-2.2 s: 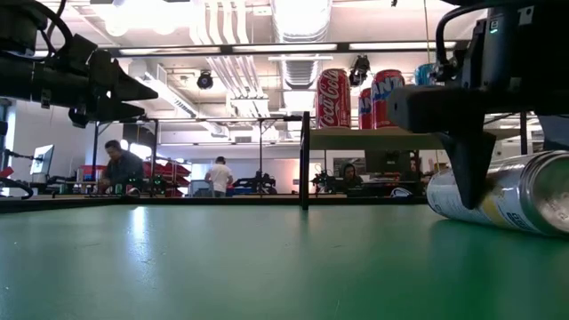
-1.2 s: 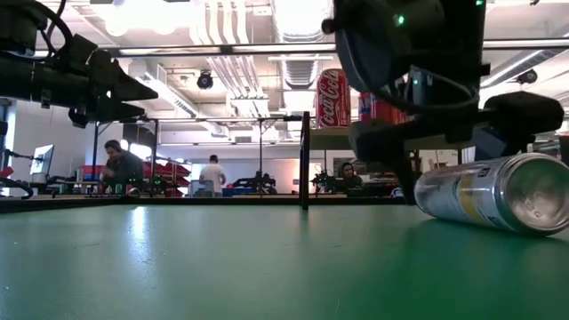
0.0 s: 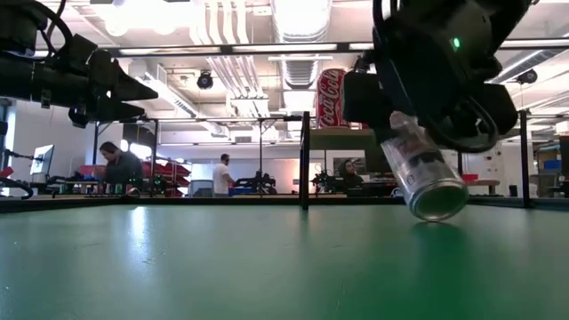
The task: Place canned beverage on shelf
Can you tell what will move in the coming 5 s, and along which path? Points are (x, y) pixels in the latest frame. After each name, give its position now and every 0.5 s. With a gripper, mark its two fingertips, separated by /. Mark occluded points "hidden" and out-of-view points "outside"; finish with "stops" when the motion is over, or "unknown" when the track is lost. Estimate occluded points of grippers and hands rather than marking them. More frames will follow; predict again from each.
silver Celsius can: (422, 167) (394, 160) (386, 162) (378, 164) (385, 164) (361, 150) (353, 156) (334, 180) (326, 191) stops
robot's right gripper: (378, 147)/(419, 150) (358, 132)/(391, 136) (336, 122)/(367, 126) (326, 132)/(359, 134) (337, 140)/(373, 141) (320, 116)/(354, 121) (319, 118)/(354, 124) (318, 117)/(357, 124) (320, 110)/(358, 117) (316, 113)/(365, 126) (295, 150)/(347, 160)

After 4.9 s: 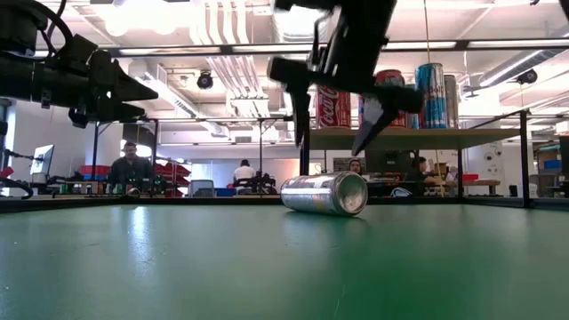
silver Celsius can: (325, 193) (325, 193) (325, 193) (324, 193) (320, 186) (307, 152) (302, 133) (305, 147) (305, 154) stops
robot's right gripper: (295, 141)/(348, 153) (295, 158)/(339, 163) (287, 185)/(328, 186) (284, 198)/(323, 196) (289, 193)/(314, 192) (283, 120)/(318, 126) (289, 102)/(325, 110) (285, 121)/(322, 125) (282, 128)/(321, 132) (272, 126)/(323, 133) (270, 121)/(326, 136)

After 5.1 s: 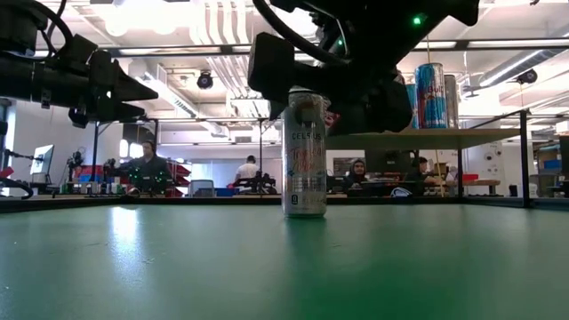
silver Celsius can: (304, 154) (304, 154) (304, 154) (304, 154) (304, 154) (319, 143) (360, 105) (405, 52) (439, 58) (464, 80) (492, 115)
robot's right gripper: (271, 117)/(326, 133) (269, 107)/(326, 128) (280, 88)/(342, 105) (278, 93)/(336, 109) (273, 111)/(329, 125) (284, 116)/(319, 124) (323, 59)/(359, 65) (380, 24)/(416, 31) (421, 23)/(458, 31) (441, 48)/(479, 53) (468, 85)/(511, 84)

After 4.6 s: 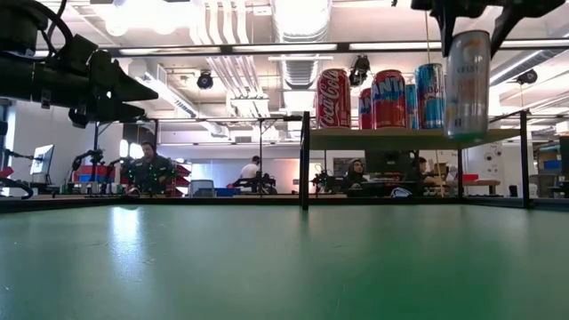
silver Celsius can: (468, 86) (498, 122) (490, 148) (485, 154) (482, 159) (482, 159) (482, 159) (485, 158) (487, 158) (489, 168) (490, 193)
robot's right gripper: (443, 55)/(482, 59) (469, 92)/(512, 90) (464, 118)/(506, 118) (458, 129)/(500, 130) (449, 128)/(500, 129) (441, 135)/(498, 132) (450, 148)/(513, 145) (453, 156)/(517, 155) (468, 156)/(501, 155) (476, 134)/(507, 135) (488, 129)/(503, 129)

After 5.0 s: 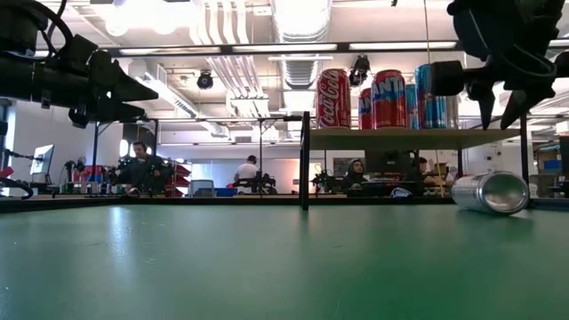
silver Celsius can: (490, 193) (492, 193) (491, 193) (494, 193) (495, 193) (492, 193) (484, 192) (477, 173) (499, 160) (509, 125) (499, 121)
robot's right gripper: (488, 129)/(503, 129) (476, 144)/(524, 141) (463, 174)/(527, 166) (459, 197)/(521, 194) (453, 204)/(512, 200) (449, 210)/(509, 208) (457, 212)/(494, 212) (444, 187)/(479, 193) (465, 163)/(500, 168) (475, 125)/(510, 129) (477, 123)/(513, 126)

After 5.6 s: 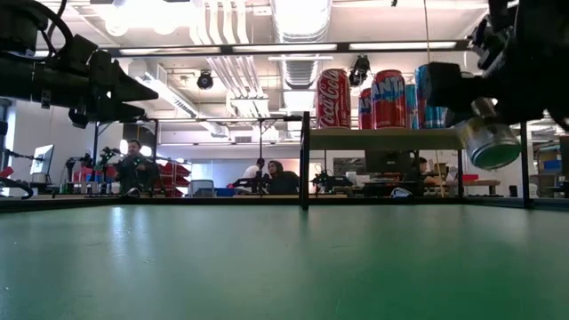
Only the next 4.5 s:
silver Celsius can: (483, 126) (455, 123) (429, 120) (393, 126) (367, 142) (369, 150) (371, 156) stops
robot's right gripper: (451, 127)/(483, 130) (426, 129)/(456, 133) (400, 127)/(429, 131) (367, 128)/(395, 131) (343, 145)/(371, 146) (343, 156)/(373, 159) (344, 160)/(376, 163) (343, 161)/(376, 164) (341, 161)/(376, 164) (341, 157)/(372, 161)

